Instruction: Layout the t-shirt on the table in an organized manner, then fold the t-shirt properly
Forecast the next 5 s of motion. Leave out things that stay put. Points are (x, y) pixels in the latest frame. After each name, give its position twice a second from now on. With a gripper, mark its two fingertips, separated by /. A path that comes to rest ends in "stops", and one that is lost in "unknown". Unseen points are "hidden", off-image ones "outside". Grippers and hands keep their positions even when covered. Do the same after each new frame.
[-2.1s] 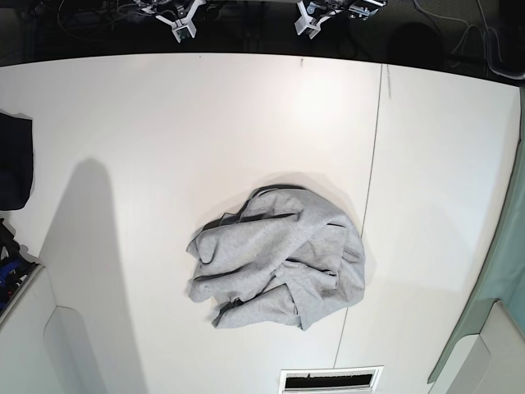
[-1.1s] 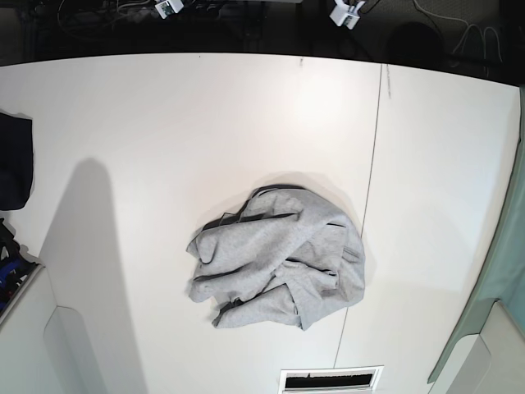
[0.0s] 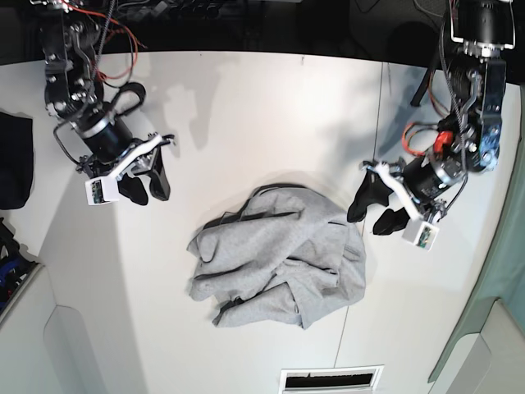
grey t-shirt: (281, 258) (282, 260) (273, 269) (251, 286) (229, 302) (233, 294) (251, 272) (258, 263) (258, 263) (256, 262) (252, 257)
robot's left gripper: (371, 227)/(344, 213) (351, 256)/(326, 248) (340, 251)/(339, 250) (372, 319)/(370, 318) (460, 366)/(458, 366) (472, 379)/(470, 378) (465, 285)/(449, 288) (435, 282)/(420, 283) (429, 264)/(403, 261) (430, 257)/(404, 256) (454, 249)/(429, 247)
robot's right gripper: (166, 200)/(149, 204) (233, 236)/(211, 236) (252, 249)/(251, 250) (197, 323)/(195, 324) (53, 369)/(51, 369) outside (210, 365)/(177, 370) (177, 285)/(149, 280) (168, 224)/(147, 212) (207, 218)/(205, 217) (173, 298)/(170, 298)

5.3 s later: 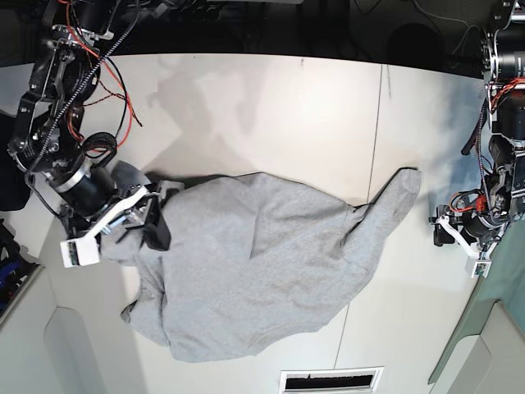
grey t-shirt: (249, 254) (243, 252) (244, 252) (248, 255) (250, 261) (253, 268) (257, 269) (282, 252) (291, 242) stops
robot's left gripper: (454, 248)/(429, 247) (447, 249)/(422, 247) (418, 235)/(393, 233) (399, 241)/(375, 241) (392, 244)/(367, 243) (397, 243)/(396, 243) (452, 242)/(451, 242) (460, 242)/(459, 242) (459, 229)/(445, 228) (440, 240)/(427, 239) (453, 238)/(431, 237)
robot's right gripper: (165, 257)/(132, 260) (103, 256)/(78, 244) (128, 261)/(105, 248) (164, 231)/(140, 220) (167, 230)/(143, 220) (157, 221)/(155, 220) (94, 291)/(91, 291) (164, 291)/(159, 290) (314, 229)/(290, 248) (234, 250)/(209, 260) (260, 197)/(239, 209)

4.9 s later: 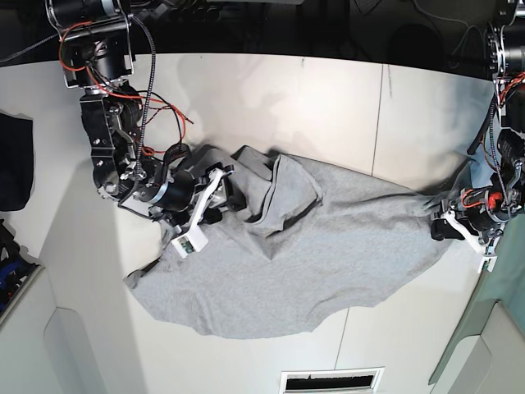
grey t-shirt: (290, 241) (296, 242) (307, 245) (282, 247) (254, 251) (253, 243) (262, 232) (262, 233) (261, 226) (257, 205) (254, 162)
robot's left gripper: (448, 240)/(427, 239) (457, 217)/(438, 217) (468, 206)/(466, 206) (467, 221)/(465, 221) (481, 255)/(479, 254) (451, 253)/(450, 252) (448, 243)/(446, 243) (449, 243)/(447, 243) (472, 244)/(470, 243) (459, 206)/(458, 205) (433, 120)/(431, 119)
robot's right gripper: (246, 211)/(225, 221) (256, 208)/(255, 209) (137, 304)/(137, 304) (61, 271)/(60, 271) (44, 245)/(43, 245) (78, 306)/(64, 302) (144, 193)/(126, 190) (182, 175)/(167, 172) (186, 210)/(184, 210) (84, 168)/(82, 169) (50, 93)/(49, 93)

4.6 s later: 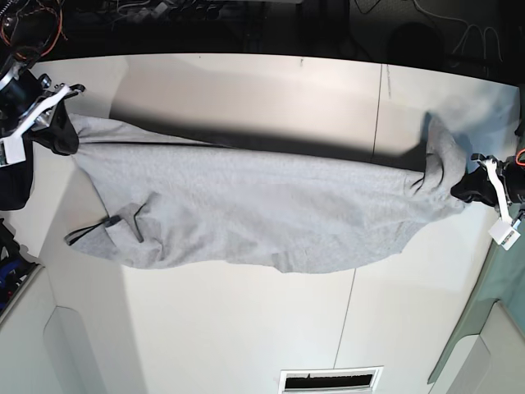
grey t-shirt: (256, 201) (253, 152) (253, 146) (253, 146) (252, 146) (253, 148) (268, 154) (286, 161) (294, 164) stops
robot's left gripper: (453, 195)/(452, 194) (434, 120)/(430, 116) (440, 201)/(428, 190) (406, 245)/(391, 237) (374, 237)/(360, 231) (338, 227)/(337, 227) (394, 275)/(392, 275) (423, 326)/(421, 325) (435, 341)/(420, 340) (426, 259)/(415, 255) (422, 150)/(411, 144)
robot's right gripper: (65, 154)/(63, 154) (54, 94)/(40, 94) (62, 179)/(41, 176) (167, 160)/(154, 160) (178, 156)/(162, 156) (174, 151)/(163, 152) (166, 135)/(166, 135) (175, 116)/(175, 116) (171, 149)/(166, 150) (114, 221)/(96, 217) (134, 191)/(118, 192)

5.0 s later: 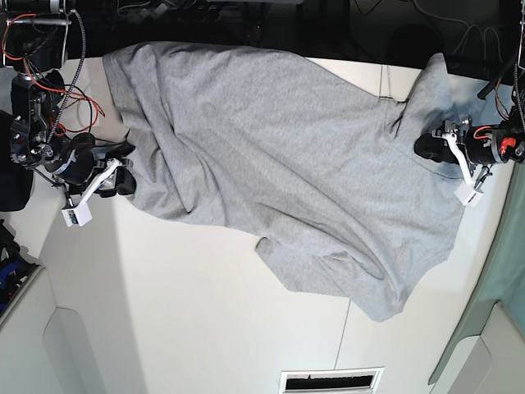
grey t-shirt: (294, 167) (284, 174) (275, 179) (273, 177) (272, 175) (271, 173) (273, 175) (268, 177) (286, 175) (301, 173) (303, 174)
robot's left gripper: (422, 150)/(411, 144) (446, 179)/(445, 179) (439, 194)/(438, 194) (438, 176)/(437, 176) (434, 204)/(433, 203) (380, 265)/(379, 264) (333, 182)/(332, 182) (336, 144)/(335, 143) (382, 229)/(381, 229) (383, 266)/(383, 265) (377, 181)/(376, 180)
robot's right gripper: (134, 191)/(118, 192) (86, 249)/(85, 249) (91, 229)/(64, 233) (98, 222)/(98, 222) (128, 170)/(127, 170) (159, 205)/(158, 205) (253, 267)/(253, 268) (235, 231)/(235, 231) (221, 193)/(221, 193) (180, 249)/(163, 250) (192, 212)/(181, 211)

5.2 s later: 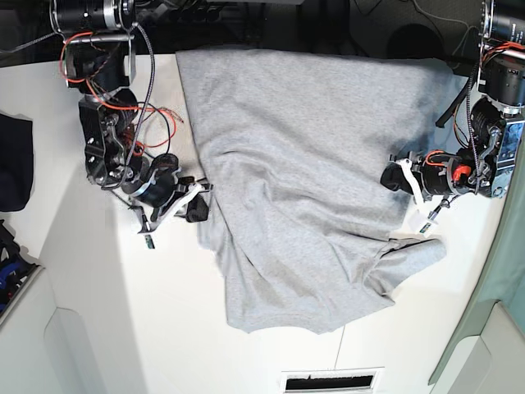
grey t-shirt: (304, 174) (289, 181) (273, 190) (269, 190) (266, 189) (268, 189) (279, 193) (279, 193) (276, 192) (263, 188) (258, 182)
robot's left gripper: (381, 181)/(380, 180) (385, 183)/(384, 182) (385, 183)/(385, 183) (395, 211)/(394, 210) (361, 119)/(361, 118) (397, 196)/(396, 196) (377, 227)/(377, 227) (427, 197)/(426, 197) (437, 196)/(437, 195) (389, 233)/(389, 233) (396, 246)/(395, 246)
robot's right gripper: (202, 221)/(201, 221) (120, 299)/(119, 299) (84, 270)/(65, 260) (181, 267)/(181, 267) (200, 240)/(200, 241) (163, 216)/(163, 217) (178, 212)/(178, 212) (193, 283)/(192, 283) (175, 240)/(175, 240) (136, 216)/(136, 216) (156, 271)/(156, 271)

